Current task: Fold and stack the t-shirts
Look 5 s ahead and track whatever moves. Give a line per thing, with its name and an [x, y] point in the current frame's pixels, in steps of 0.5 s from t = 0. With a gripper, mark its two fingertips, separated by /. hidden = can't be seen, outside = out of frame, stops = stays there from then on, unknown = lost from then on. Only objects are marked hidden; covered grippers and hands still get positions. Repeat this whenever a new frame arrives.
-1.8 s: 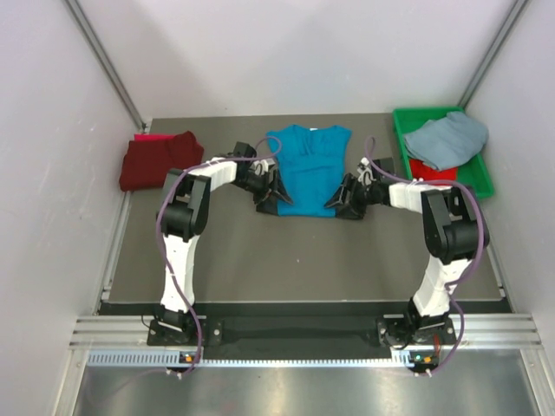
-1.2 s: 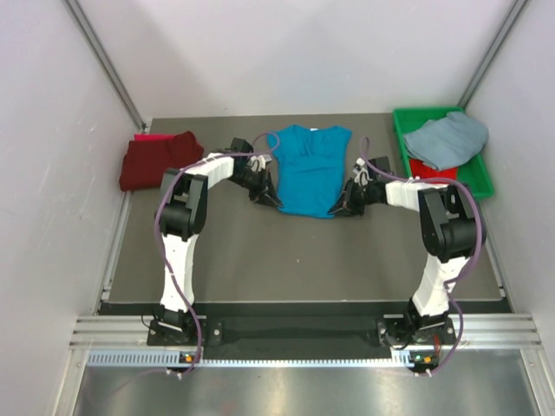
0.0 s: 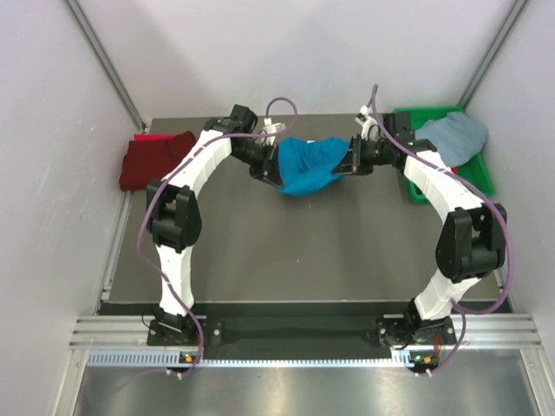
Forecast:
blue t-shirt: [309, 165] [307, 167] [306, 160] [307, 159] [307, 159] [307, 159] [308, 159] [309, 159] [291, 158] [257, 152] [225, 147]
robot's left gripper: [284, 187]/[284, 187] [278, 163]/[278, 163] [284, 146]/[284, 146] [276, 125]/[287, 125] [255, 147]/[269, 143] [260, 156]/[271, 150] [283, 154]/[292, 150] [296, 158]/[297, 158] [284, 156]/[284, 156] [234, 137]/[234, 137] [215, 134]/[215, 134]
robot's right gripper: [333, 173]/[333, 173] [329, 161]/[329, 161] [324, 146]/[324, 146] [319, 131]/[333, 134] [320, 128]/[333, 130] [312, 149]/[325, 151] [309, 156]/[322, 158] [308, 156]/[322, 158] [309, 156]/[322, 158] [316, 156]/[330, 158] [318, 156]/[332, 158]

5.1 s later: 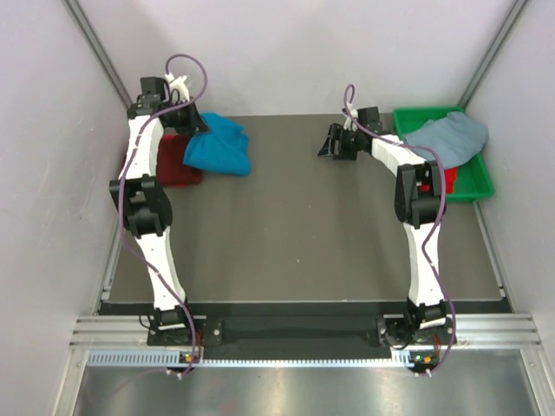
blue t-shirt: [218, 146] [196, 144] [183, 153] [178, 153] [172, 151] [167, 155] [164, 158] stops
robot's left gripper: [208, 131]/[208, 131] [189, 128]/[189, 128] [173, 138]/[173, 138] [164, 138]/[164, 138] [156, 134]/[156, 134] [144, 144]/[144, 144] [142, 157]/[142, 157] [137, 146]/[137, 146] [132, 138]/[157, 143] [185, 139]/[207, 141] [188, 156]/[204, 144]
robot's right gripper: [318, 156]/[332, 158] [319, 157]/[332, 160] [318, 161]/[332, 163] [318, 161]/[331, 165] [317, 161]/[331, 165] [317, 163]/[331, 166] [317, 163]/[331, 166] [315, 163]/[328, 165] [307, 167]/[321, 168] [304, 167]/[319, 166] [302, 167]/[318, 165]

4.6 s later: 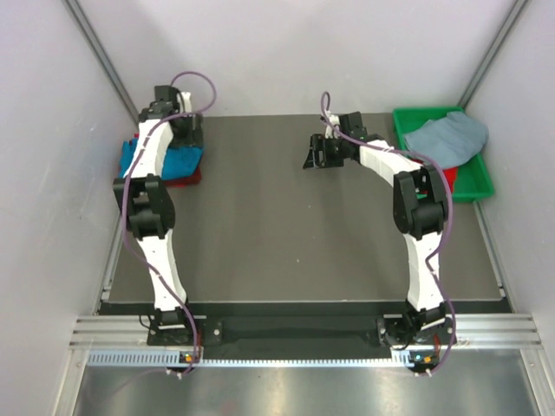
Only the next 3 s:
robot's left gripper: [180, 148]/[202, 148] [197, 161]/[210, 147] [204, 160]/[211, 144] [197, 158]/[202, 143] [203, 181]/[206, 164] [197, 144]/[204, 131] [203, 133]/[229, 132]
robot's right gripper: [304, 168]/[319, 167] [300, 166]/[316, 164] [300, 167]/[316, 165] [300, 168]/[315, 166] [300, 168]/[315, 166] [301, 167]/[318, 165] [329, 122]/[358, 115]

